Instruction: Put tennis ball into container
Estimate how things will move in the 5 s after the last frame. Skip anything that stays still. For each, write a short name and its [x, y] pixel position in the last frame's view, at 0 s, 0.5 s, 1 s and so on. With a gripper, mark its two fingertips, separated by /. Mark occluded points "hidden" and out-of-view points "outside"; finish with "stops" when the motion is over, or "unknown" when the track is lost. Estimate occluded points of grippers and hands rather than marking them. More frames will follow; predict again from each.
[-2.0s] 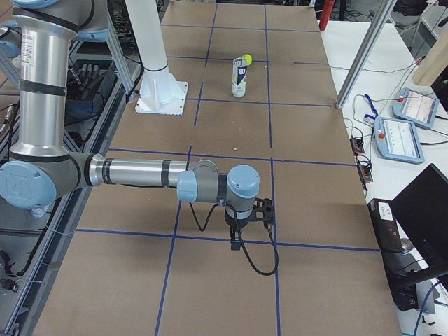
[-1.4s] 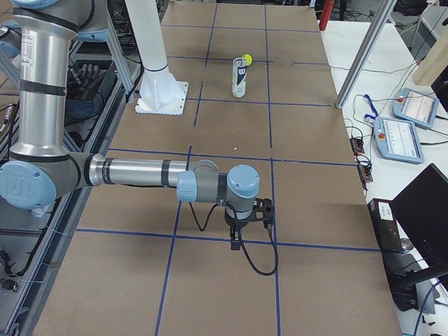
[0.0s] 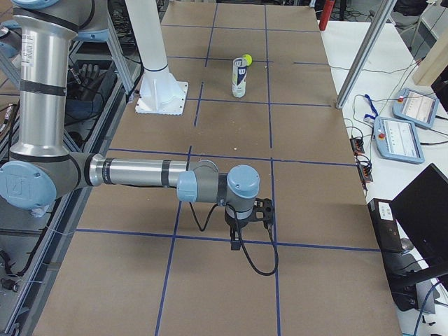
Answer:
yellow tennis ball: [246, 60] [246, 60] [246, 60] [246, 60] [246, 60] [246, 60] [246, 60] [246, 60] [248, 49] [249, 38] [248, 38]
robot's left gripper: outside/[261, 3] [256, 16]/[256, 20] [254, 39]/[255, 45] [250, 52]/[252, 59] [248, 56]/[249, 63] [247, 58]/[248, 66] [246, 60]/[247, 68] [246, 63]/[246, 68] [246, 56]/[246, 61] [248, 39]/[250, 44] [247, 40]/[250, 45]

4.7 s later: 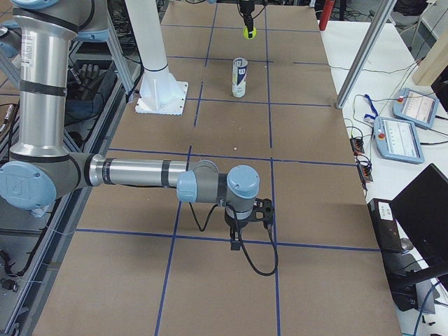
yellow tennis ball: [250, 32] [246, 43] [242, 53] [241, 60] [240, 66] stops
robot's left gripper: [248, 36]/[250, 41] [246, 48]/[249, 53] [240, 56]/[244, 62] [240, 57]/[243, 62] [239, 54]/[244, 62] [252, 40]/[253, 48] [270, 15]/[267, 23] outside/[261, 5] outside/[248, 1] stops

